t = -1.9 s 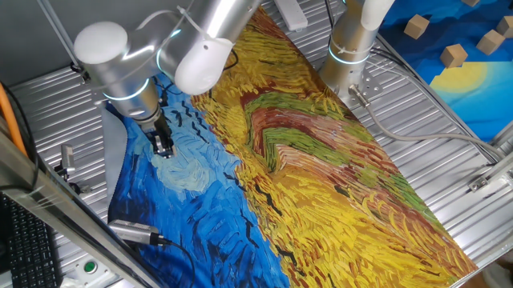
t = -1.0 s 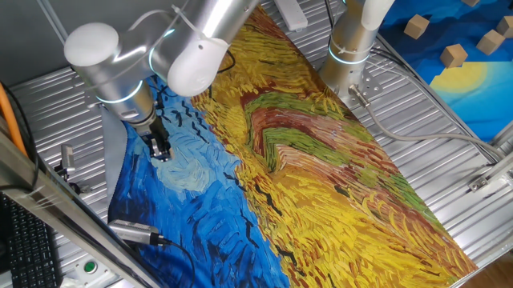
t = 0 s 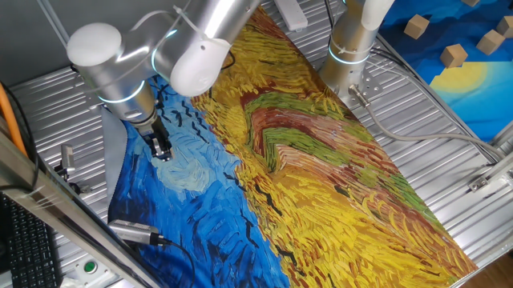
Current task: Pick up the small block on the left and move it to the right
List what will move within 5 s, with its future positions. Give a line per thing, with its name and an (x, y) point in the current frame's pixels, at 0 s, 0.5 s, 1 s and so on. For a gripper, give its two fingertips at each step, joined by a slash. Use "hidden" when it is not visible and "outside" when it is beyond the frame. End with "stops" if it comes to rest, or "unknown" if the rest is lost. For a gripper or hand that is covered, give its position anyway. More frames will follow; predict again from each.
small wooden block: (166, 153) (167, 152) (167, 152) (168, 154) (169, 157) (165, 177) (161, 186) (158, 186) stops
gripper: (168, 157)/(166, 150) (169, 157)/(166, 150) (169, 157)/(165, 150) (170, 157)/(166, 150) (171, 164)/(168, 157) (166, 189)/(164, 181) (166, 190)/(163, 182) (162, 189)/(159, 181) (153, 191)/(150, 183) stops

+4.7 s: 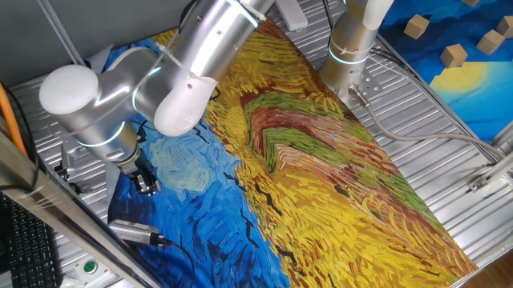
small wooden block: (154, 186) (154, 186) (154, 186) (155, 186) (155, 185) (159, 184) (170, 184) (185, 181) (195, 180) (201, 179) (207, 187)
gripper: (154, 190)/(152, 182) (155, 189)/(152, 181) (154, 190)/(151, 182) (155, 189)/(152, 181) (155, 190)/(152, 182) (158, 188)/(155, 180) (175, 185)/(173, 177) (188, 185)/(186, 177) (198, 183)/(195, 175) (204, 182)/(201, 174) (208, 189)/(206, 181)

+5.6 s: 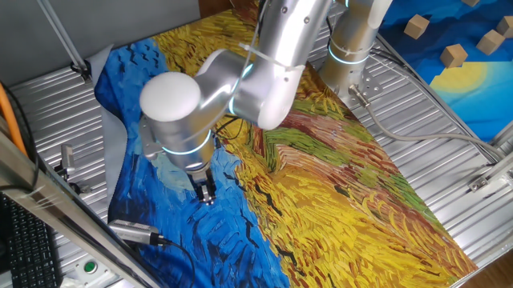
small wooden block: (208, 197) (206, 199) (207, 203) (210, 207) stops
gripper: (209, 200)/(207, 191) (208, 202)/(206, 193) (209, 206)/(207, 197) (211, 210)/(209, 201) (213, 211)/(210, 203) (213, 212)/(211, 204) (213, 213)/(211, 204) (214, 213)/(212, 204) (215, 214)/(212, 204) (214, 217)/(209, 200) (211, 214)/(204, 189)

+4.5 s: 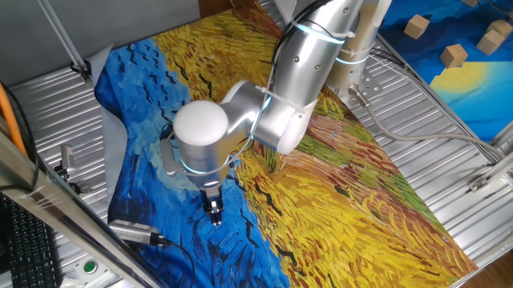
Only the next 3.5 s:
gripper: (214, 217)/(210, 201) (212, 213)/(205, 188) (210, 207)/(206, 191) (207, 201)/(207, 200) stops

